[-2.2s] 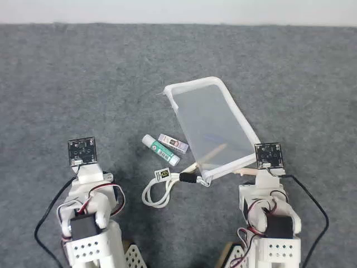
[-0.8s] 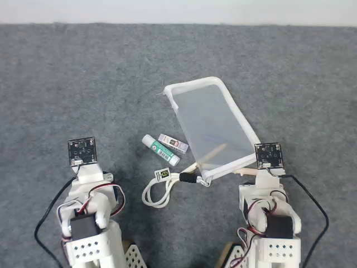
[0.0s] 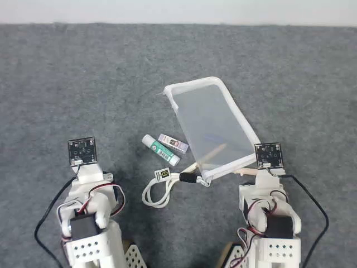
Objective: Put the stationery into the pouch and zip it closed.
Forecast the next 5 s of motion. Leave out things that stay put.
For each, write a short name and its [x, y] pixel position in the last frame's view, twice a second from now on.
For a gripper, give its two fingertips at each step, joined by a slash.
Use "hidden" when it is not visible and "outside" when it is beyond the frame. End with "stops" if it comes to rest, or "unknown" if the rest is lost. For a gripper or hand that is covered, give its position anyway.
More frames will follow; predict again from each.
left gripper: [96, 174]/[103, 173] [110, 171]/[117, 171] [118, 171]/[125, 172] [126, 171]/[132, 173] [123, 170]/[130, 171] [120, 168]/[127, 169] [120, 168]/[127, 169] [120, 168]/[127, 169] [120, 168]/[127, 169] [119, 168]/[126, 169] [117, 167]/[124, 168]
right gripper: [254, 179]/[261, 178] [254, 179]/[261, 178] [254, 168]/[260, 168] [254, 158]/[260, 158] [215, 169]/[231, 164] [191, 178]/[219, 174] [180, 178]/[206, 176] [184, 174]/[209, 176] [186, 178]/[209, 180] [190, 182]/[210, 184] [195, 188]/[209, 188]

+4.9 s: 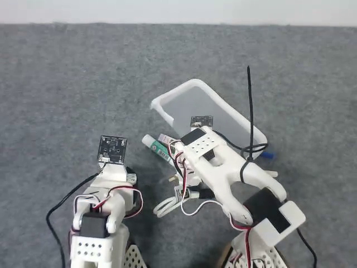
white mesh zipper pouch: [209, 130] [231, 130] [231, 131] [222, 127] [220, 126] [219, 126] [219, 126] [219, 126] [219, 126] [216, 125] [213, 124]
left gripper: [117, 167]/[124, 168] [117, 167]/[124, 168] [117, 167]/[124, 168] [117, 167]/[124, 168] [116, 165]/[123, 166] [116, 165]/[123, 165] [116, 165]/[123, 165] [116, 165]/[123, 165] [114, 163]/[122, 164] [113, 156]/[120, 157] [119, 148]/[128, 150]
right gripper: [194, 186]/[210, 188] [199, 193]/[208, 192] [202, 187]/[210, 185] [198, 187]/[213, 179] [195, 191]/[216, 178] [189, 200]/[210, 186] [189, 200]/[206, 189] [191, 198]/[202, 191] [191, 190]/[198, 185] [187, 176]/[193, 172] [185, 172]/[190, 168]

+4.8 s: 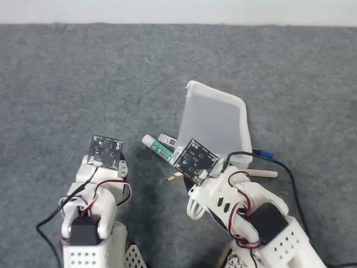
white mesh zipper pouch: [213, 125] [212, 124] [211, 123] [208, 123] [192, 123] [171, 119] [172, 120] [175, 122] [176, 125] [168, 126] [156, 125]
left gripper: [114, 149]/[120, 150] [126, 146]/[141, 150] [139, 143]/[161, 151] [149, 140]/[173, 149] [144, 139]/[148, 142] [126, 137]/[132, 139] [121, 136]/[135, 140] [120, 136]/[142, 142] [128, 137]/[152, 146] [126, 139]/[144, 146] [114, 140]/[126, 144]
right gripper: [185, 171]/[191, 167] [184, 172]/[190, 168] [183, 173]/[188, 169] [182, 174]/[187, 170] [186, 171]/[191, 167] [203, 155]/[208, 151] [212, 146]/[218, 143] [217, 145]/[223, 142] [212, 152]/[218, 149] [211, 155]/[222, 148] [216, 154]/[235, 142]

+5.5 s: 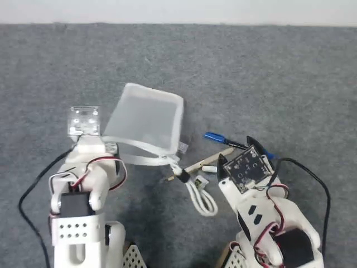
white mesh zipper pouch: [145, 125] [139, 125] [135, 125] [135, 125] [141, 124] [148, 122] [155, 121] [156, 113] [147, 111] [144, 107] [144, 107]
blue and black marker: [239, 146] [239, 146] [239, 146] hidden hidden hidden [247, 143] [251, 131] [248, 117] [215, 105] [193, 102]
left gripper: [103, 141]/[108, 141] [99, 141]/[104, 142] [96, 142]/[101, 142] [96, 142]/[101, 142] [102, 133]/[107, 134] [109, 123]/[114, 125] [117, 113]/[121, 115] [119, 102]/[123, 105] [111, 102]/[115, 104] [108, 99]/[112, 102] [108, 99]/[111, 102]
right gripper: [220, 154]/[248, 136] [218, 152]/[243, 135] [217, 150]/[237, 135] [218, 147]/[231, 137] [224, 143]/[234, 136] [232, 139]/[239, 134] [239, 135]/[245, 132] [246, 119]/[252, 118] [244, 104]/[252, 104] [208, 97]/[220, 95] [187, 94]/[199, 91]

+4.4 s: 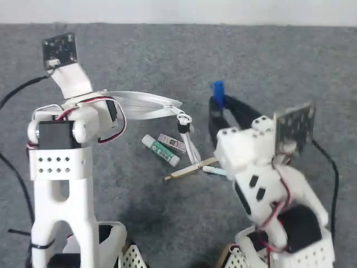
white mesh zipper pouch: [144, 107] [144, 107] [144, 107] [143, 107] [143, 107] [130, 104] [119, 103] [110, 102] [100, 101] stops
blue and black marker: [219, 106] [198, 102] [176, 99] [155, 95] [145, 108] [130, 109] [119, 108] [110, 108] [101, 107] stops
left gripper: [108, 99]/[112, 102] [108, 99]/[111, 102] [108, 99]/[111, 102] [108, 99]/[111, 102] [108, 99]/[111, 102] [94, 99]/[98, 101] [84, 100]/[87, 102] [75, 101]/[78, 103] [65, 102]/[69, 104] stops
right gripper: [213, 97]/[224, 96] [191, 94]/[203, 92] [169, 92]/[181, 88] [148, 89]/[160, 84] [147, 98]/[166, 85] [156, 113]/[175, 99] [175, 127]/[193, 117] [195, 140]/[214, 136] [215, 154]/[235, 154] [217, 155]/[235, 157] [215, 153]/[230, 156]

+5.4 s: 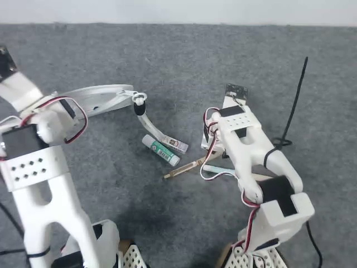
white mesh zipper pouch: [98, 100] [98, 100] [98, 100] [98, 100] [98, 100] [125, 100] [143, 106] stops
blue and black marker: [99, 107] [99, 107] [99, 107] [99, 107] [99, 107] [122, 105] [140, 109] [140, 109] [139, 110] stops
tan pen: [197, 163] [202, 164] [207, 167] [207, 172] [200, 162] [182, 151] [175, 121] [158, 93] [156, 97] [154, 101] [152, 104]
pastel blue and pink pen: [240, 174] [241, 174] [242, 178] [244, 187] stops
left gripper: [64, 102]/[68, 104] [64, 102]/[68, 104] [64, 102]/[68, 104] [64, 102]/[68, 104] [64, 102]/[68, 104] [91, 99]/[94, 101] [110, 101]/[113, 104] [110, 101]/[113, 104] [108, 101]/[111, 104] stops
right gripper: [215, 150]/[226, 155] [218, 144]/[225, 150] [218, 142]/[225, 147] [213, 139]/[221, 141] [207, 131]/[215, 133] [186, 121]/[199, 119] [181, 96]/[196, 94] [159, 74]/[172, 71] [156, 84]/[168, 80] [153, 94]/[164, 88] [153, 98]/[161, 92]

